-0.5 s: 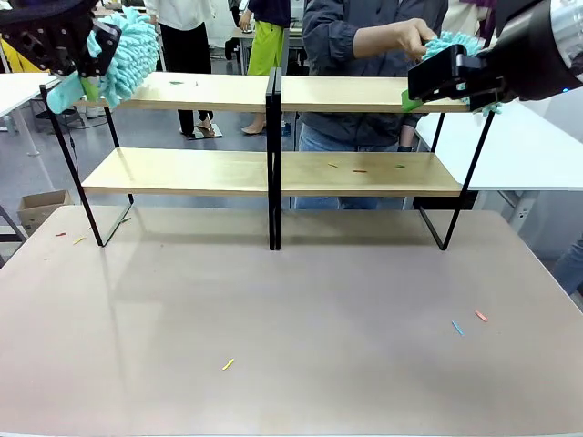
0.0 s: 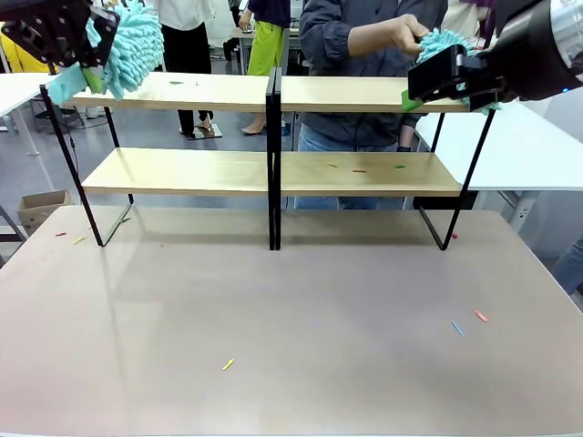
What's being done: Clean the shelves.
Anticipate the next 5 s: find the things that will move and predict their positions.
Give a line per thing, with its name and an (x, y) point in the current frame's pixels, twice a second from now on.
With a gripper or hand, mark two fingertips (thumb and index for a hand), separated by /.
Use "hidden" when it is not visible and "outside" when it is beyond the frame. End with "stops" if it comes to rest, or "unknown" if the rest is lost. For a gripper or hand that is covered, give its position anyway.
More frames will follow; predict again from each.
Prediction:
turquoise microfiber duster: (116, 54) (97, 61) (79, 68) (60, 76) (64, 58) (67, 44) (67, 46) hidden hidden hidden hidden
turquoise microfiber duster: (454, 66) (407, 108) (361, 151) (315, 193) hidden hidden (289, 192) (329, 162) (369, 132) (326, 135) (355, 206)
small green scrap: (176, 83) hidden hidden hidden hidden (108, 231) stops
small pale scrap: (197, 84) hidden hidden hidden hidden (98, 218) stops
small yellow scrap: (332, 165) (332, 165) (332, 165) (332, 165) (332, 165) (332, 165) (332, 165) (332, 165) (332, 165) (332, 165) (318, 283)
small red scrap: (360, 171) (360, 171) (360, 171) (360, 171) (360, 171) (360, 171) (360, 171) (360, 171) (360, 171) (360, 171) (359, 293)
small green scrap: (400, 167) (400, 167) (400, 167) (400, 167) (400, 167) (400, 167) (400, 167) hidden hidden hidden (363, 279)
hand on the left: (428, 34)/(420, 50) (389, 76)/(381, 90) (349, 118)/(342, 130) (310, 160)/(303, 170) (283, 182)/(278, 191) (262, 192)/(257, 202) (265, 156)/(259, 167) (285, 119)/(279, 131) (305, 82)/(299, 95) (282, 86)/(276, 98) (322, 147)/(312, 153)
hand on the right: (396, 182)/(400, 194) (393, 182)/(397, 194) (390, 183)/(393, 195) (387, 183)/(390, 195) (375, 192)/(378, 203) (364, 198)/(368, 209) (364, 198)/(367, 208) outside outside (375, 182)/(377, 194) (374, 181)/(376, 193)
robot's left gripper: (97, 85)/(87, 85) (126, 96)/(117, 96) (111, 112)/(103, 111) (41, 104)/(31, 102) (24, 74)/(13, 72) (17, 69)/(7, 68) outside outside outside outside outside

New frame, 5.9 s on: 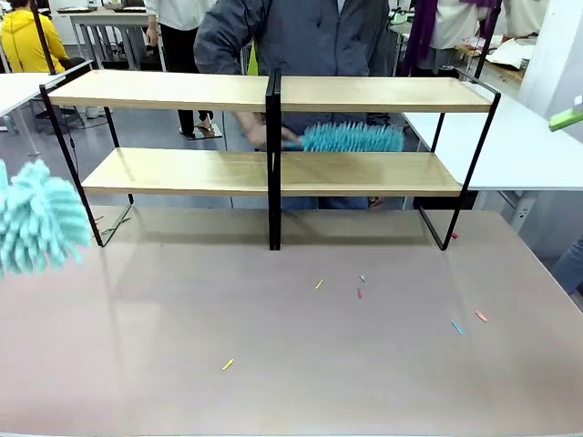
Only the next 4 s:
turquoise microfiber duster: (35, 219) (59, 256) (75, 263) (84, 249) (94, 301) (96, 312) stops
turquoise microfiber duster: (343, 139) hidden hidden hidden hidden hidden (283, 198) stops
hand on the left: (298, 140)/(284, 148) (272, 182)/(265, 191) (264, 199)/(260, 208) (268, 198)/(264, 208) (271, 186)/(267, 196) (276, 178)/(272, 189) (282, 171)/(278, 182) stops
hand on the right: (368, 194)/(373, 205) (370, 197)/(375, 207) (369, 194)/(373, 204) (367, 188)/(369, 198) (363, 187)/(361, 198) (367, 187)/(363, 198) (373, 187)/(369, 198) (376, 189)/(372, 200) (377, 190)/(374, 202)
robot's left gripper: outside outside outside outside outside/(4, 251) outside outside outside/(5, 235) outside/(1, 238)
robot's right gripper: outside/(552, 128) (514, 216)/(494, 160) (510, 317)/(501, 262) (508, 315)/(497, 260) (509, 315)/(500, 259) (510, 301)/(502, 245) (514, 279)/(510, 223) stops

